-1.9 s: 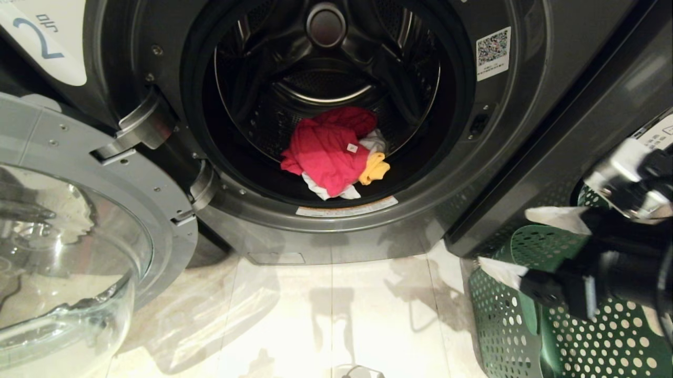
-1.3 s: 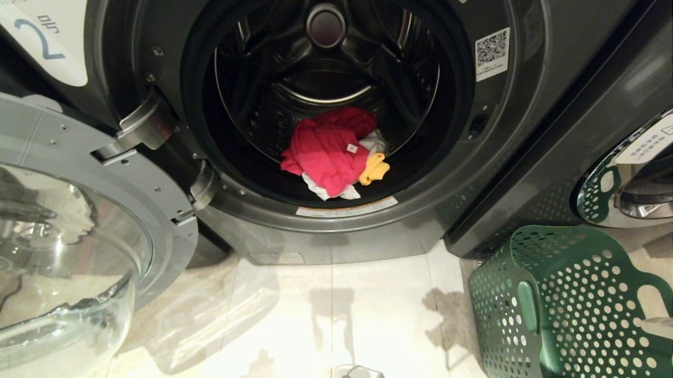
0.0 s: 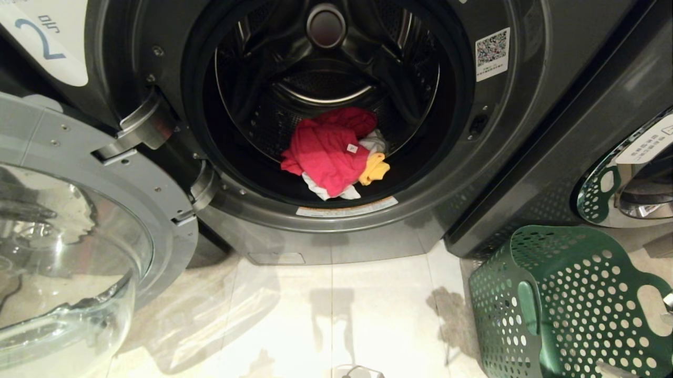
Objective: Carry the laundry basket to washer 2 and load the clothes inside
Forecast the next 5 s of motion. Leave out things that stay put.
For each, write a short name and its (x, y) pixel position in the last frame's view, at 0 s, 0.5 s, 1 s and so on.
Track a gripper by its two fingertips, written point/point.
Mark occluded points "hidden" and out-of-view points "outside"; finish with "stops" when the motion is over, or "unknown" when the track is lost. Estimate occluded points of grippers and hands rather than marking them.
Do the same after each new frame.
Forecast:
red garment: (329, 150) (401, 161) (473, 171) (539, 181) (539, 181) (539, 181) (539, 181) (539, 178) (538, 171) (525, 157) (510, 146)
light grey garment: (342, 168) (411, 181) (479, 193) (544, 205) (544, 205) (544, 205) (544, 205) (544, 205) (544, 205) (543, 202) (541, 199)
yellow cloth: (373, 168) (445, 186) (518, 205) (585, 222) (585, 222) (585, 222) (585, 222) (583, 220) (581, 218) stops
round washer door with glass window: (44, 242) (108, 199) (171, 157) (230, 118) stops
right gripper: (597, 366)/(664, 300) (586, 345)/(647, 281) (575, 323)/(631, 262) (564, 301)/(614, 242) (549, 268)/(592, 223) (534, 235)/(570, 204) (524, 223)/(556, 197) (513, 208)/(539, 188) (506, 188)/(518, 179) (504, 162)/(511, 157) (500, 165)/(517, 143)

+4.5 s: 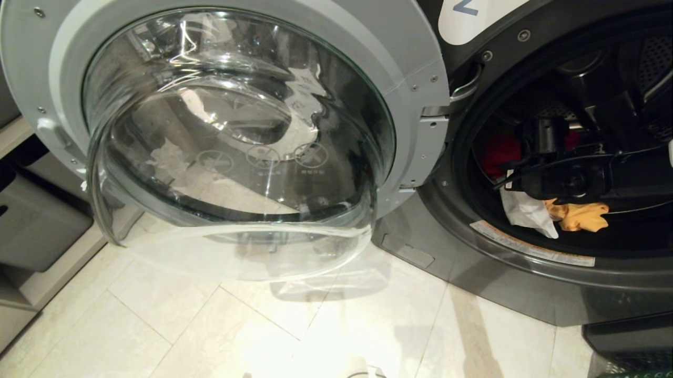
red garment: (524, 156) (509, 146) (508, 145) stops
light grey garment: (543, 202) (541, 199) (540, 198) (540, 197) (539, 196) (539, 196) (540, 193) (540, 185) (539, 177) (536, 171) (537, 169)
yellow cloth: (577, 215) (577, 215) (577, 215) (577, 215) (577, 215) (577, 215) (578, 214) (578, 208) (574, 201) (559, 196) (557, 192)
right gripper: (504, 161)/(511, 155) (500, 166)/(517, 142) (506, 179)/(525, 153) (513, 192)/(534, 166) (519, 206)/(543, 178) (512, 197)/(525, 183) (506, 181)/(513, 175) (501, 171)/(508, 165) (498, 164)/(506, 157) (501, 163)/(512, 150) (519, 170)/(539, 147)

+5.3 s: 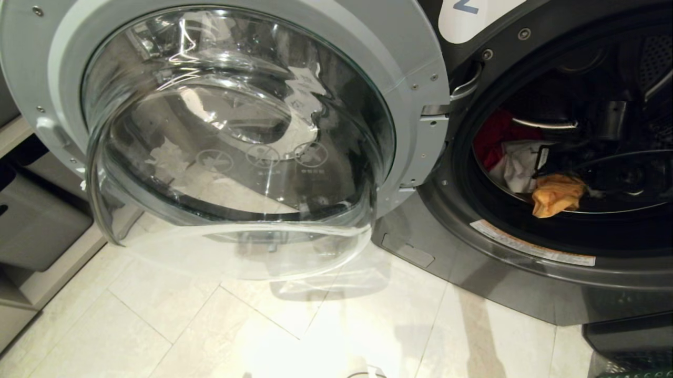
right gripper: (538, 173)/(563, 150) (581, 176)/(605, 153) (594, 224)/(650, 215) (594, 303)/(658, 274) outside outside outside outside outside outside outside

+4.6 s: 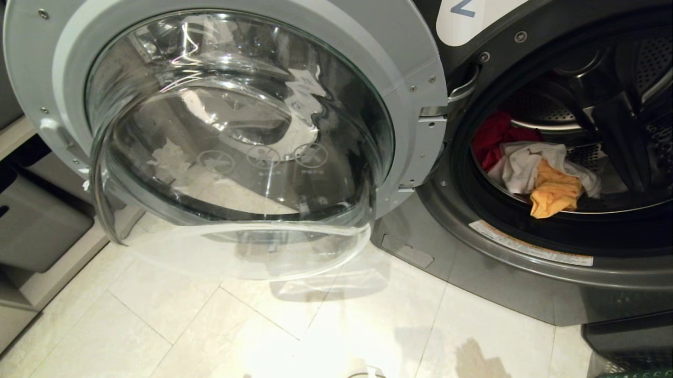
red garment: (504, 142) (504, 142) (504, 142) (504, 142) (497, 150) (483, 167) (471, 184) (462, 201) (448, 215) (403, 211) (359, 207)
light grey garment: (538, 168) (538, 168) (538, 168) (538, 168) (532, 175) (518, 190) (506, 206) (497, 221) (483, 232) (437, 224) (391, 215)
yellow cloth: (556, 190) (556, 190) (556, 190) (556, 190) (548, 195) (533, 208) (520, 221) (509, 234) (493, 244) (446, 235) (400, 226)
round washer door with glass window: (230, 118) (230, 118) (230, 118) (230, 118) (239, 122) (255, 136) (268, 156) (278, 177) (279, 197) (217, 210) (156, 224)

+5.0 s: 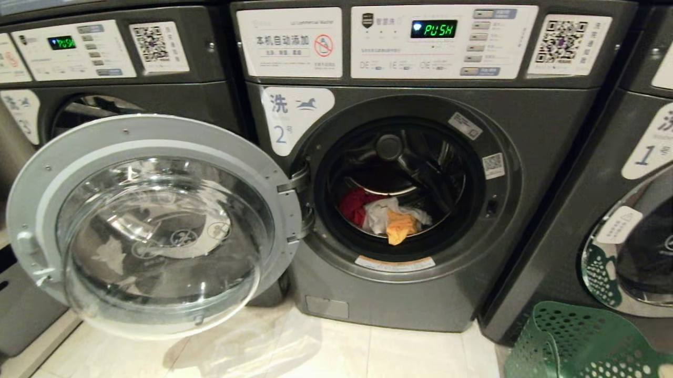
red garment: (359, 207) (350, 202) (341, 196) (334, 192) stops
light grey garment: (391, 215) (381, 209) (372, 203) (364, 198) stops
yellow cloth: (400, 226) (389, 219) (379, 212) (371, 207) stops
round washer door with glass window: (156, 224) (151, 218) (146, 212) (142, 207) (142, 207) (142, 207) (141, 206) (140, 206) (139, 210) (140, 228) (234, 256)
left gripper: outside outside outside outside outside outside outside (57, 140)/(52, 147) (83, 144)/(79, 151) (85, 127)/(82, 135) (162, 107)/(160, 123)

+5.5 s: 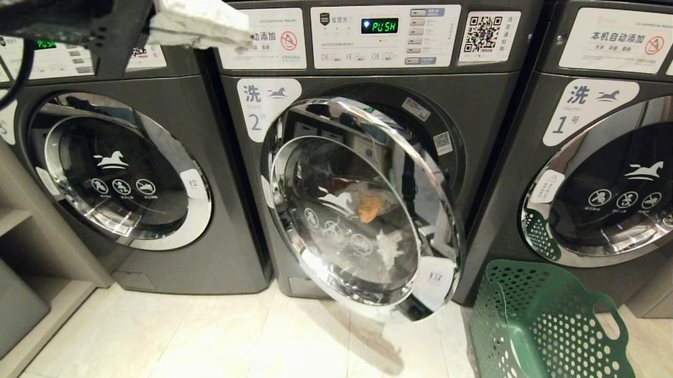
round washer door with glass window: (363, 209) (364, 195) (366, 181) (367, 170) stops
left gripper: (249, 21)/(252, 44) (214, 26)/(217, 46) (179, 30)/(181, 47) (150, 34)/(153, 48) outside outside outside outside outside outside outside
right gripper: outside outside outside outside (492, 176)/(493, 170) (474, 176)/(476, 169) (454, 175)/(456, 168) (440, 172)/(443, 165) (442, 173)/(444, 167) (483, 204)/(485, 197) (518, 230)/(520, 224)

